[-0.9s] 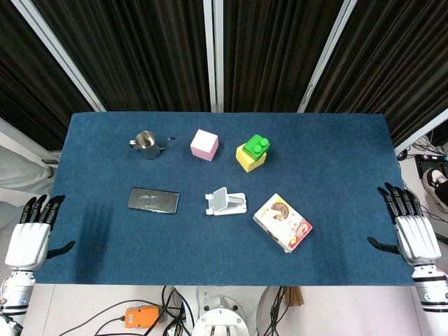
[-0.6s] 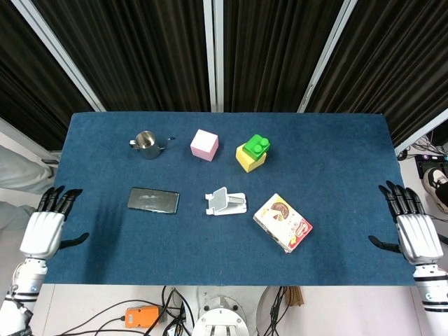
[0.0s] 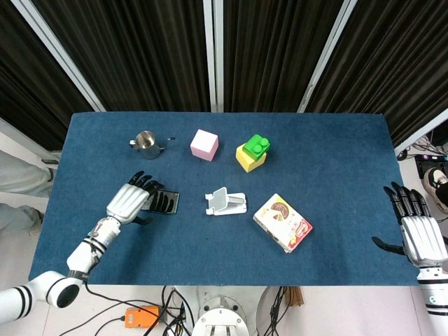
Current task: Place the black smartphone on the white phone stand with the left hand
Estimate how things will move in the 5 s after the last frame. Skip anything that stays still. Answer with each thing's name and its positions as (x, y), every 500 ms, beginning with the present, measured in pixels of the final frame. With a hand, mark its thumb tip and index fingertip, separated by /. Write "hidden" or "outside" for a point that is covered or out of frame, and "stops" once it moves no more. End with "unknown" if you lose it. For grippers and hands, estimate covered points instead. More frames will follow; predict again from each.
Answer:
black smartphone: (153, 200) (153, 200) (155, 200) (160, 194) (179, 189) (206, 188) (216, 191) (218, 192) (220, 194) (223, 196) (223, 196)
left robot hand: (151, 220)/(163, 186) (155, 218)/(169, 188) (158, 215)/(168, 188) (164, 208)/(169, 181) (184, 203)/(185, 174) (212, 201)/(211, 171) (224, 203)/(221, 175) (226, 204)/(223, 176) (228, 205)/(224, 178) (231, 212)/(221, 168) (193, 204)/(186, 157)
right robot hand: (372, 238)/(384, 187) (372, 239)/(384, 188) (374, 239)/(387, 189) (374, 240)/(386, 189) (374, 241)/(387, 190) (379, 243)/(393, 192) (379, 243)/(393, 192) (380, 242)/(394, 192) (380, 242)/(394, 192) stops

